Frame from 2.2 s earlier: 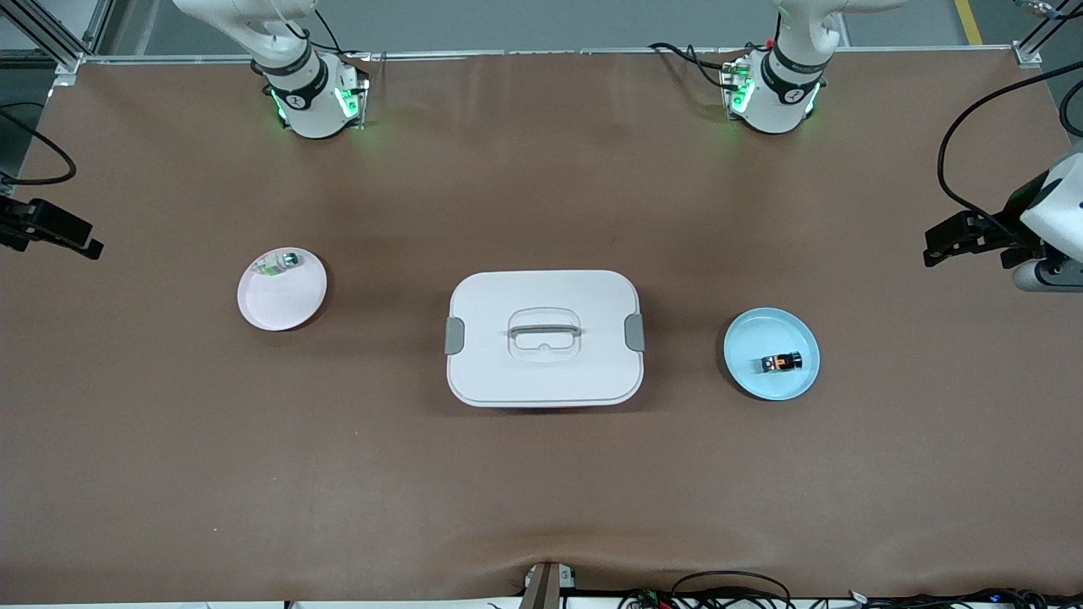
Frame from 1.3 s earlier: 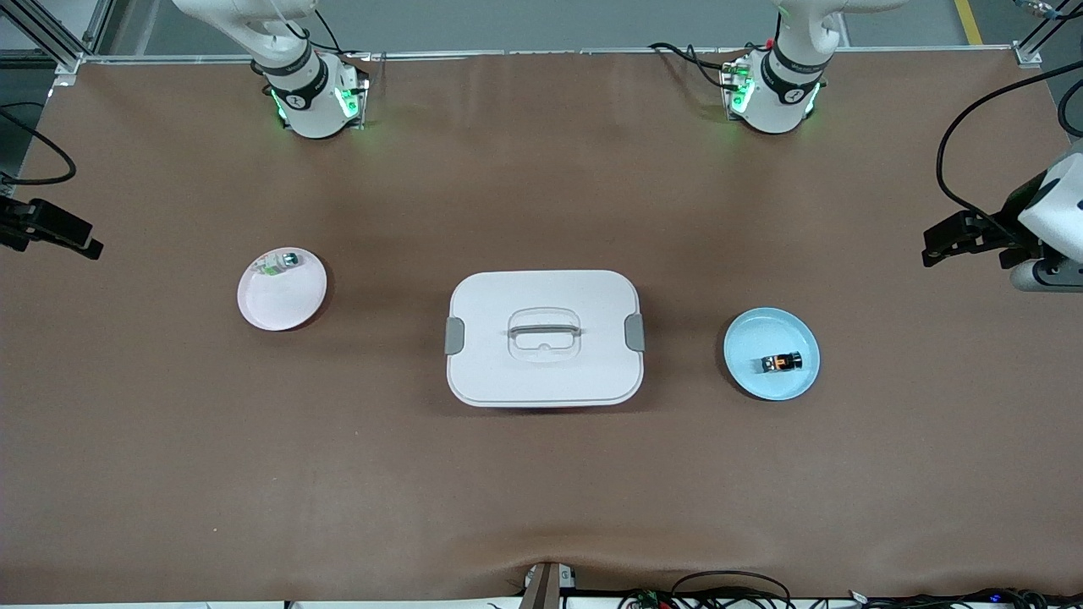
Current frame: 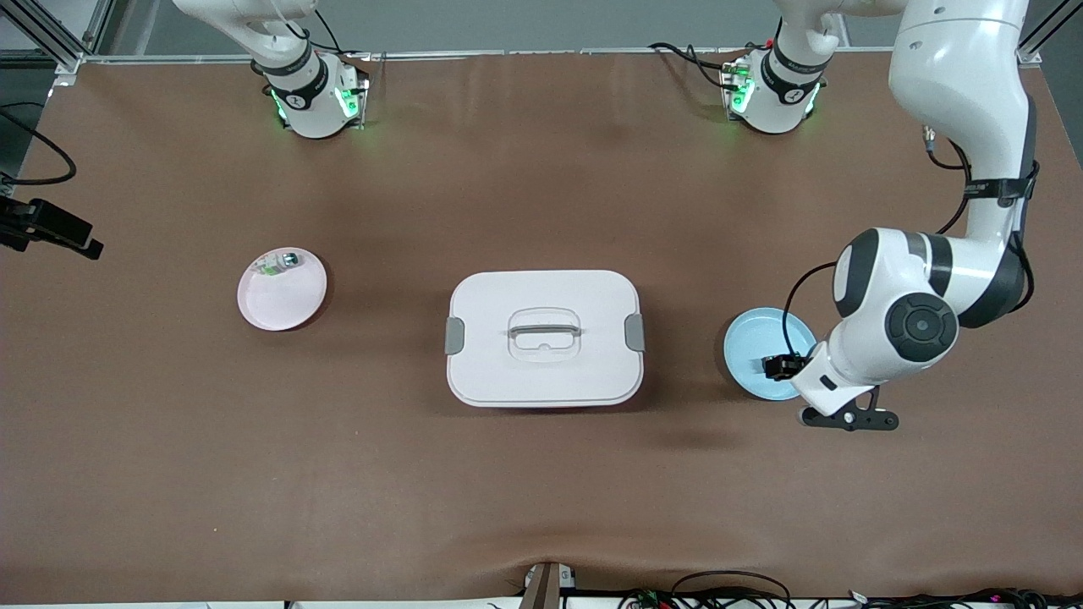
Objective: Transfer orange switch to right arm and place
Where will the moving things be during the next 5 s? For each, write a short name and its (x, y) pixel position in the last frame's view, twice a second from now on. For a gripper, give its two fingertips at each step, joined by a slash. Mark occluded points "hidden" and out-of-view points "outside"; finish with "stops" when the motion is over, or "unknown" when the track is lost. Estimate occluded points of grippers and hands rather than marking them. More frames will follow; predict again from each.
orange and black switch: (782, 362) (782, 362) (782, 362) (782, 362) (782, 362) (782, 362) (782, 362) (782, 362) (781, 361) (780, 360) (759, 347)
robot's left gripper: (778, 376)/(832, 378) (773, 376)/(824, 376) (760, 367)/(807, 366) (757, 363)/(803, 362) (765, 366)/(810, 363) (763, 370)/(807, 363) (759, 371)/(803, 363) (761, 370)/(798, 363) (762, 370)/(794, 364) (763, 371)/(795, 361) (752, 356)/(775, 333)

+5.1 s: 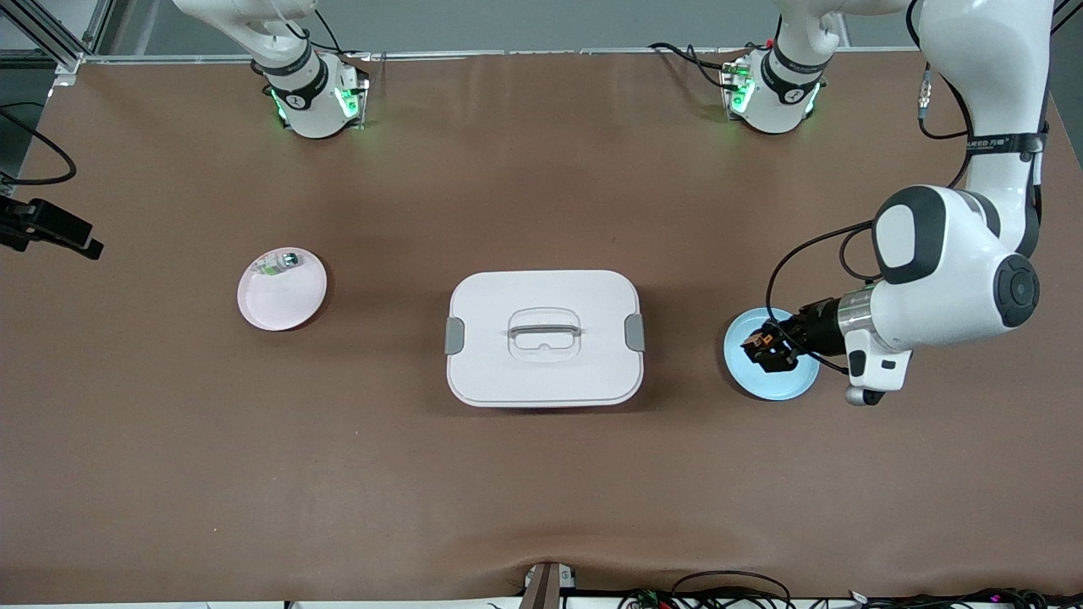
orange and black switch: (756, 345) (679, 337) (595, 320) (519, 281) (477, 252) (468, 245) (463, 243) stops
robot's left gripper: (749, 356)/(770, 331) (684, 351)/(697, 315) (597, 339)/(601, 299) (516, 298)/(515, 256) (477, 266)/(477, 224) (465, 261)/(466, 219) stops
robot's right gripper: (28, 245)/(97, 252) (29, 246)/(98, 253) (16, 245)/(86, 252) (31, 250)/(100, 256) (122, 274)/(171, 265) (226, 272)/(257, 256) (297, 278)/(327, 257) (377, 277)/(411, 253) (426, 259)/(464, 239) (430, 259)/(469, 239) (436, 255)/(476, 235)

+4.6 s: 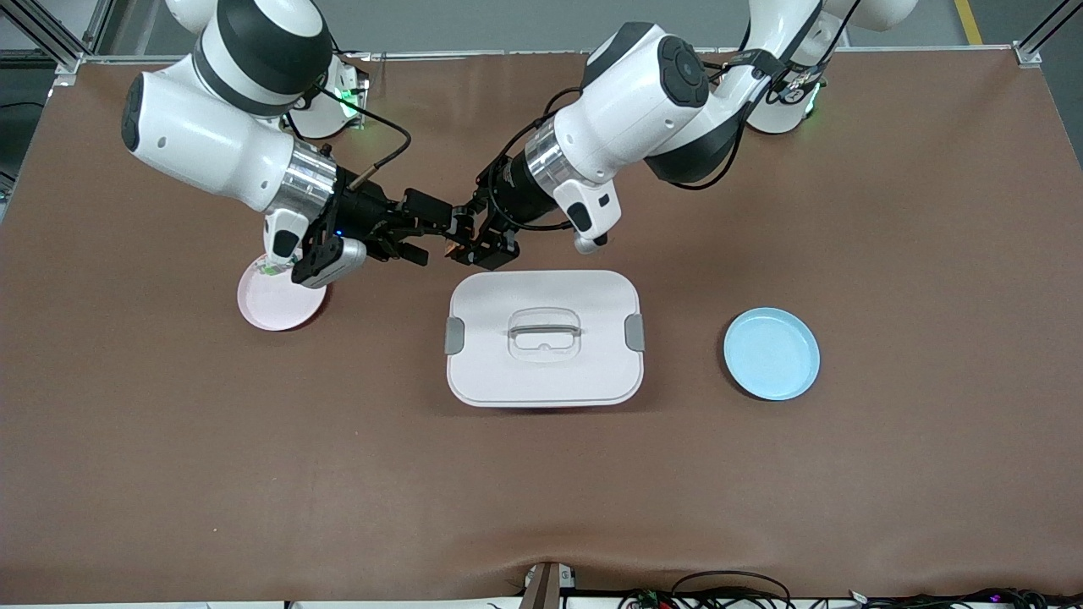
orange and black switch: (459, 242) (458, 242) (456, 242) (452, 244) (427, 252) (367, 265) (283, 264) (237, 265) (237, 269) (257, 273) (272, 280)
robot's left gripper: (460, 259)/(462, 218) (460, 259)/(461, 217) (458, 259)/(460, 217) (458, 258)/(460, 216) (461, 266)/(463, 210) (502, 272)/(502, 213) (574, 257)/(593, 204) (717, 285)/(755, 251) (766, 269)/(833, 263) (880, 300)/(950, 301) (915, 300)/(986, 305)
robot's right gripper: (430, 259)/(469, 240) (439, 253)/(478, 234) (458, 245)/(480, 233) (460, 244)/(479, 234) (449, 250)/(468, 241) (363, 275)/(384, 257) (271, 281)/(288, 258) (225, 282)/(238, 258) (219, 285)/(231, 263) (252, 287)/(262, 268) (270, 293)/(279, 276)

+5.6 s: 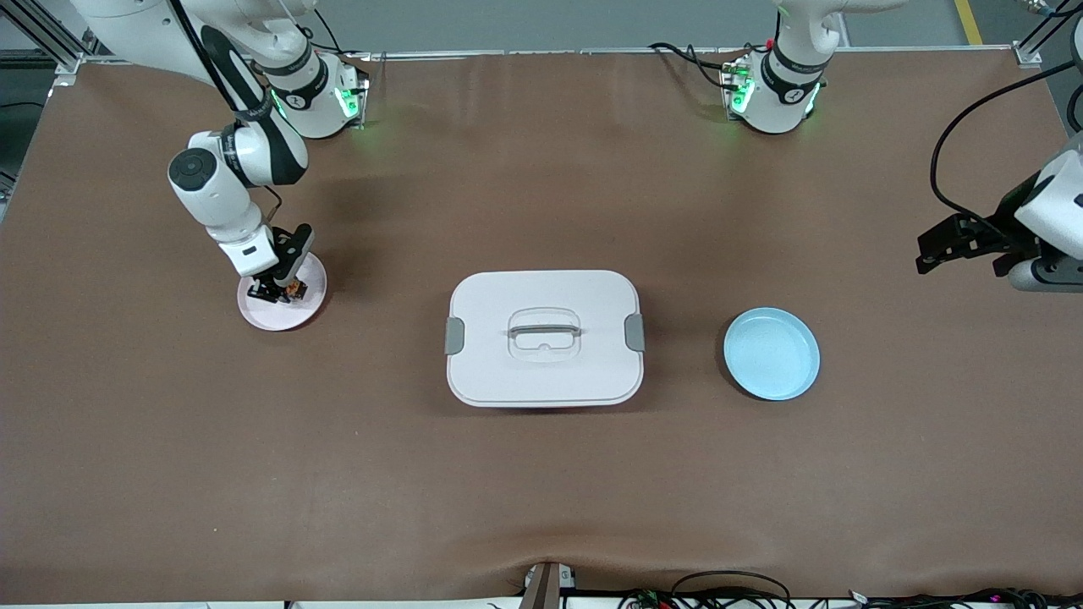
robot's right gripper: (283, 301)/(292, 285) (284, 306)/(293, 290) (286, 307)/(295, 290) (272, 314)/(291, 278) (263, 306)/(291, 270) (242, 284)/(291, 259) (183, 294)/(243, 276) (58, 303)/(131, 297) (21, 292)/(97, 294) (18, 297)/(92, 299) outside/(67, 298)

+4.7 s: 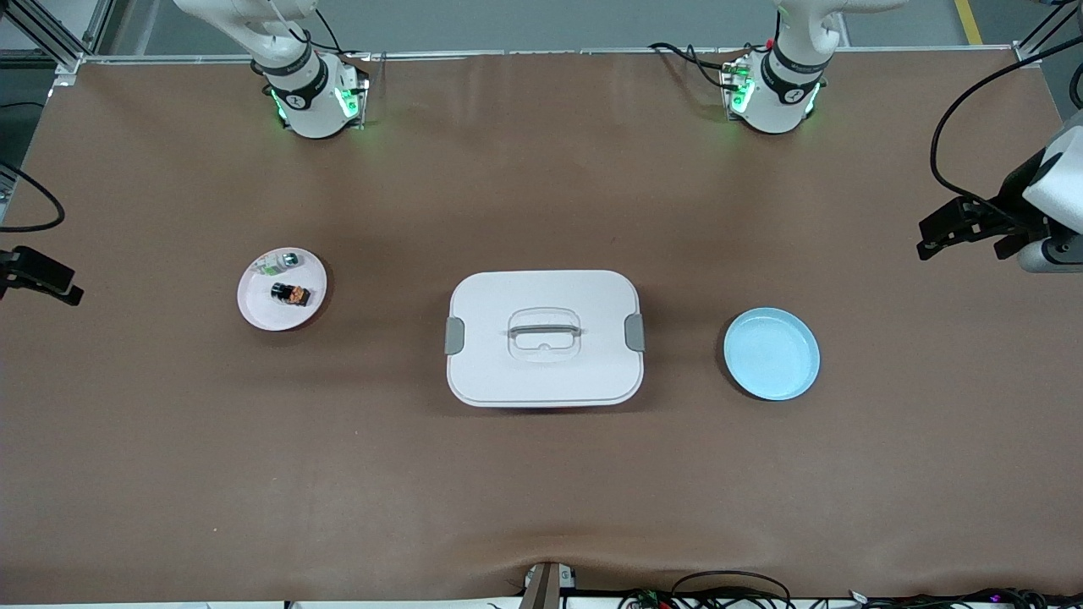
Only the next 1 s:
robot's right gripper: (5, 294)/(77, 299) outside/(64, 295) (7, 269)/(78, 274)

